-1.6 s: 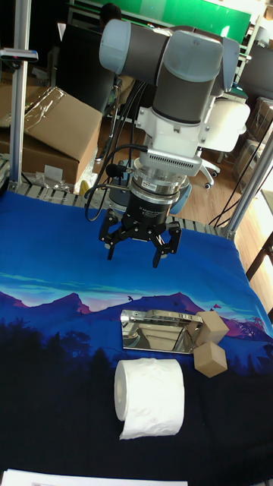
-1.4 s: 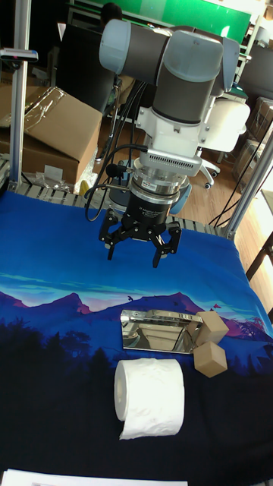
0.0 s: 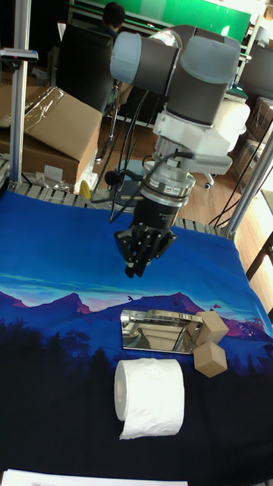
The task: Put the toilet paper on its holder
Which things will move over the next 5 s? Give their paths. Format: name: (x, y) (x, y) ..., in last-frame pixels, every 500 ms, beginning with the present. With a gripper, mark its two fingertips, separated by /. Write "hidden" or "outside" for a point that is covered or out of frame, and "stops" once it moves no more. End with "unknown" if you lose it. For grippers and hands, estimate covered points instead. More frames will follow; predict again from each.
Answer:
black two-finger gripper: (130, 277)/(139, 275) (134, 299)/(139, 296) (138, 322)/(139, 317) (143, 340)/(140, 333) (150, 345)/(145, 334) (157, 350)/(149, 335) (161, 358)/(149, 337) (160, 374)/(144, 342) (160, 390)/(141, 353) (159, 394)/(141, 357) (157, 391)/(140, 354)

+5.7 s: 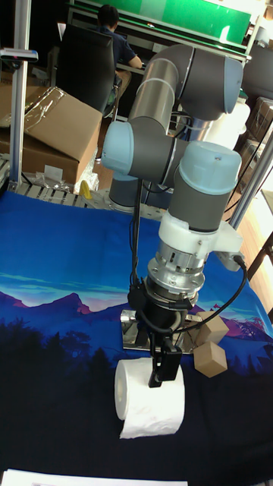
white toilet paper roll: (150, 396) (150, 397) (151, 398) (151, 399) (152, 399) (153, 400) (154, 402) (155, 404) (147, 387) (138, 381) (126, 382)
black two-finger gripper: (154, 387)/(139, 350) (156, 392)/(139, 354) (157, 399)/(139, 360) (158, 404)/(139, 364) (149, 400)/(133, 360) (148, 400)/(133, 362) (153, 405)/(137, 367) (158, 409)/(141, 372) (147, 386)/(136, 358) (139, 379)/(130, 352) (129, 383)/(120, 350)

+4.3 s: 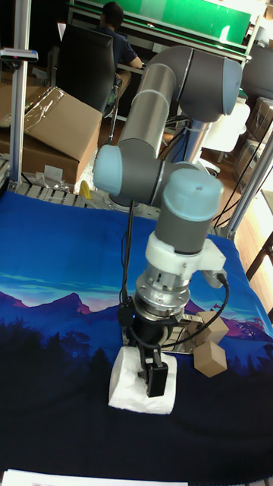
white toilet paper roll: (143, 381) (131, 381) (119, 382) (119, 385) (119, 391) (120, 397) (121, 403) (121, 409) (121, 409) (119, 390) (117, 371)
black two-finger gripper: (143, 378)/(134, 353) (133, 381)/(124, 351) (123, 385)/(115, 349) (123, 388)/(116, 350) (123, 396)/(117, 356) (124, 405)/(118, 363) (123, 413)/(119, 370) (122, 420)/(120, 376) (121, 422)/(120, 380) (117, 404)/(116, 375) (114, 386)/(114, 368)

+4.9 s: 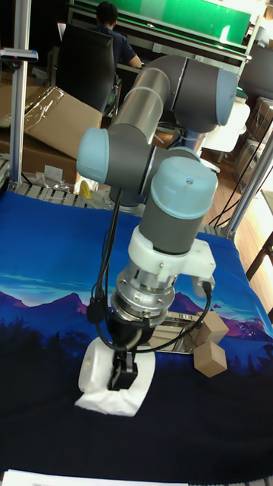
white toilet paper roll: (117, 374) (119, 360) (121, 346) (121, 336) (115, 331) (110, 327) (110, 327) (113, 329) (115, 328) (115, 324) (115, 319)
black two-finger gripper: (113, 389)/(113, 371) (115, 374)/(116, 357) (117, 358)/(118, 343) (117, 346)/(117, 334) (112, 342)/(113, 329) (107, 338)/(108, 325) (108, 337)/(108, 324) (112, 338)/(111, 325) (114, 336)/(113, 324) (113, 332)/(113, 319) (113, 327)/(113, 315)

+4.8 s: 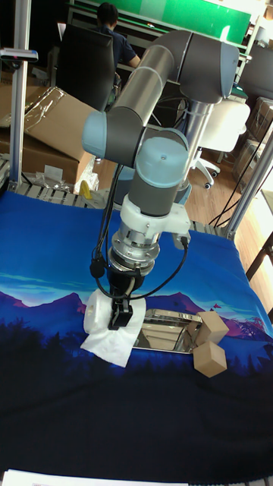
white toilet paper roll: (114, 321) (115, 316) (116, 310) (116, 306) (117, 306) (117, 307) (121, 308) (125, 308) (131, 310) (139, 315) (150, 318)
black two-finger gripper: (113, 329)/(113, 317) (113, 323)/(114, 311) (113, 318)/(114, 306) (113, 313)/(114, 301) (113, 313)/(115, 302) (113, 315)/(114, 303) (117, 315)/(119, 303) (121, 315)/(123, 303) (128, 318)/(129, 306) (136, 322)/(136, 310) (149, 325)/(147, 313)

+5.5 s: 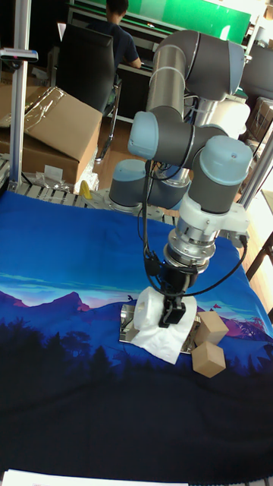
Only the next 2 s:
white toilet paper roll: (165, 320) (170, 323) (174, 326) stops
black two-finger gripper: (163, 327)/(160, 315) (171, 331)/(165, 310) (178, 335)/(170, 306) (173, 330)/(165, 298) (163, 322)/(157, 290)

